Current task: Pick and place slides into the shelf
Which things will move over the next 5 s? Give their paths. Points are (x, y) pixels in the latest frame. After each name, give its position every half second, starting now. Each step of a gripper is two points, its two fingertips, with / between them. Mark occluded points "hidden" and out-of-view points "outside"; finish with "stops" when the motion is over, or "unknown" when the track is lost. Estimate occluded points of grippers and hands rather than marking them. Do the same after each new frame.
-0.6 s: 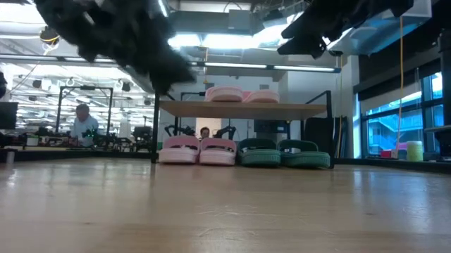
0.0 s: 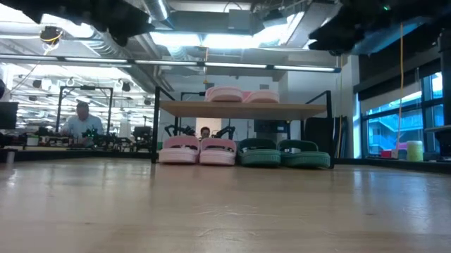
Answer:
robot's left gripper: (155, 28)/(150, 19) (128, 36)/(123, 29) (122, 53)/(118, 46) (126, 69)/(122, 62) stops
robot's right gripper: (306, 37)/(305, 46) (330, 43)/(328, 52) (340, 48)/(338, 59) (348, 50)/(345, 62) (345, 66)/(343, 77) (345, 74)/(342, 84) stops

